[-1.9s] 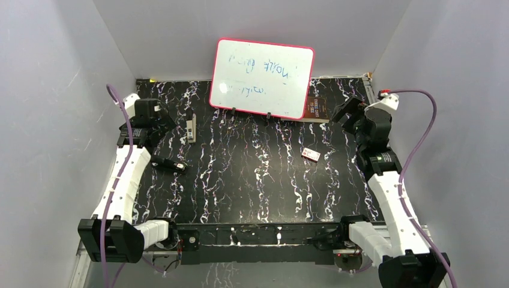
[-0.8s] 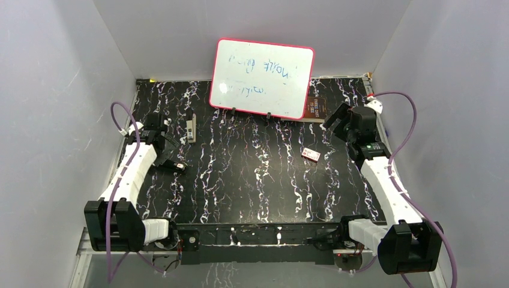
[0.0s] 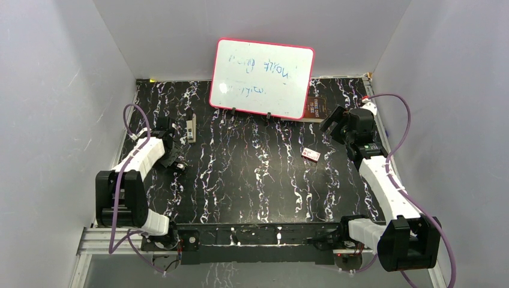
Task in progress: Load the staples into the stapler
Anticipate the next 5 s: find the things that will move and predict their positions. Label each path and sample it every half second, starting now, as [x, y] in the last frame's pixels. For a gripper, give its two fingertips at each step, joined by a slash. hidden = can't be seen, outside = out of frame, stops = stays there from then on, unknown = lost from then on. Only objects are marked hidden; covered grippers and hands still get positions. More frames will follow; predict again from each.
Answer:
black stapler: [169, 165] [169, 165] [168, 164] [185, 162] [203, 159] [222, 157] [240, 155] [258, 153] [264, 153] stops
robot's left gripper: [164, 170]/[173, 159] [164, 169]/[171, 161] [164, 165]/[168, 161] [158, 147]/[162, 144] [193, 132]/[198, 131] [244, 143]/[247, 146] [251, 145]/[254, 149] [259, 150]/[261, 154] stops
robot's right gripper: [323, 123]/[340, 133] [322, 123]/[340, 133] [322, 123]/[341, 133] [322, 125]/[340, 135] [314, 127]/[332, 134] [306, 125]/[322, 128] [305, 127]/[317, 134] [280, 129]/[288, 134] [275, 132]/[282, 136] [275, 134]/[279, 138] [272, 135]/[278, 138]

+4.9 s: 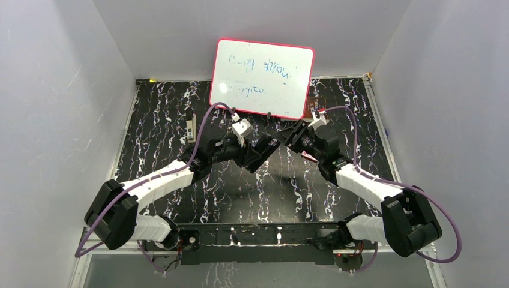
black stapler: [262, 154] [263, 155] [263, 156] [262, 154] [262, 154] [263, 156] [263, 160] [264, 161] [264, 162] [276, 145] [284, 136]
robot's left gripper: [259, 152]/[262, 155] [259, 153]/[262, 156] [259, 154]/[262, 157] [259, 153]/[262, 156] [259, 153]/[262, 156] [259, 153]/[262, 157] [261, 148]/[268, 157] [269, 149]/[276, 158] [266, 148]/[270, 152] [248, 152]/[252, 159] [243, 158]/[253, 170]
robot's right gripper: [273, 134]/[278, 138] [270, 136]/[274, 139] [270, 136]/[276, 141] [272, 134]/[279, 139] [272, 137]/[277, 141] [271, 140]/[271, 140] [272, 144]/[272, 144] [272, 146]/[272, 146] [273, 144]/[273, 144] [290, 135]/[290, 135] [300, 113]/[300, 113]

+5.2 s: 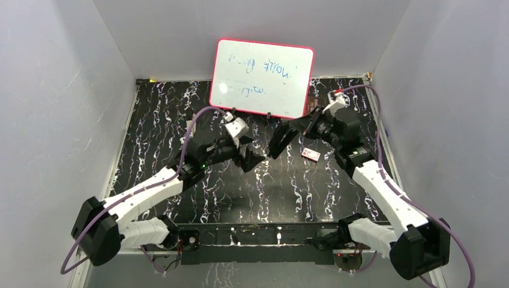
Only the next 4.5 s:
black stapler: [283, 139] [275, 151] [269, 150] [273, 145] [272, 141] [275, 137] [273, 140] [267, 146] [255, 163] [247, 176]
robot's left gripper: [254, 141]/[266, 157] [266, 139]/[275, 152] [265, 143]/[268, 147] [247, 158]/[251, 163] [246, 164]/[251, 170] [236, 159]/[250, 173] [256, 136]/[268, 154] [262, 147]/[265, 152] [243, 159]/[245, 164] [239, 177]/[239, 181]
robot's right gripper: [291, 122]/[291, 122] [279, 135]/[279, 135] [278, 132]/[278, 132] [294, 118]/[294, 118] [295, 109]/[295, 109] [298, 103]/[298, 103] [291, 115]/[291, 115] [291, 112]/[291, 112] [300, 115]/[307, 118] [297, 130]/[306, 132]

